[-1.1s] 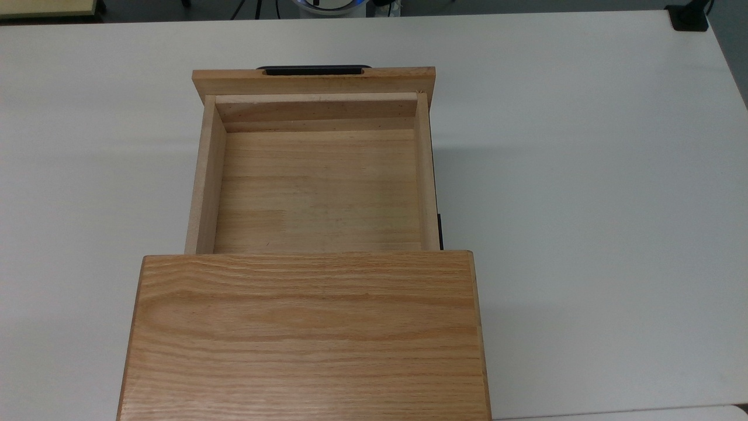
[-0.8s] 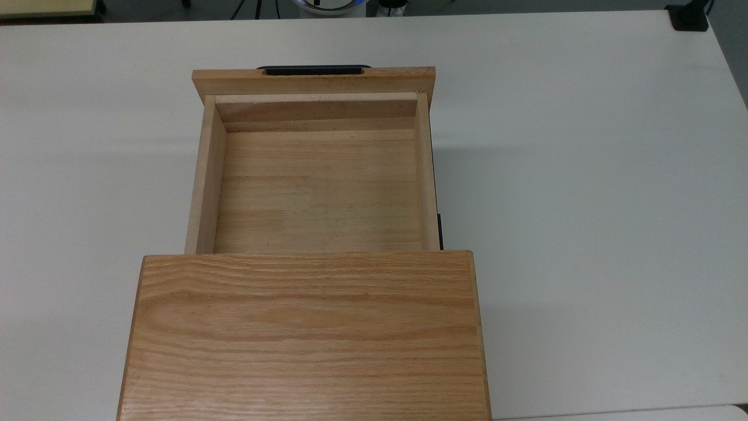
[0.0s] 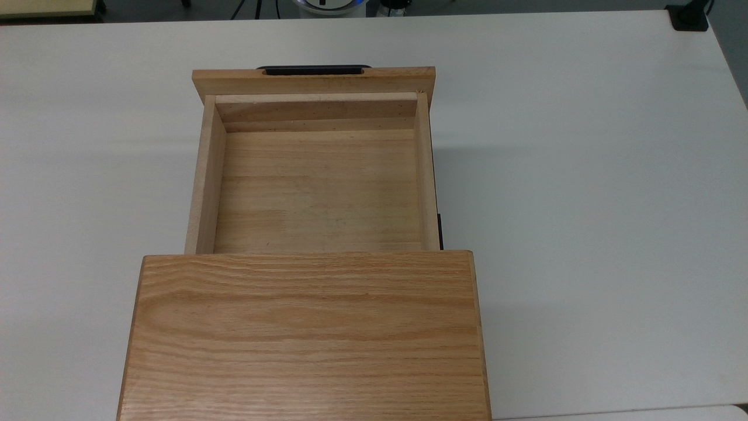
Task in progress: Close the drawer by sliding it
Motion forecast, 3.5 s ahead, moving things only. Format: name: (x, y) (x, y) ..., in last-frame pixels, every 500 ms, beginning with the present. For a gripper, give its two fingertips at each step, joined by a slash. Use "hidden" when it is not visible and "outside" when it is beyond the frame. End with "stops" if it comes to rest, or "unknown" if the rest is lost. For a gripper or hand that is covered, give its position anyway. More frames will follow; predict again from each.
wooden drawer with black handle: (316, 182) (316, 182) (316, 183) (314, 217) (311, 291) (308, 366) (308, 385) (307, 388)
gripper: outside (259, 5)/(319, 1) (303, 48)/(306, 48) (322, 99)/(322, 99) (316, 161)/(316, 161) (301, 234)/(302, 234) (294, 248)/(295, 249) (282, 119)/(325, 151)

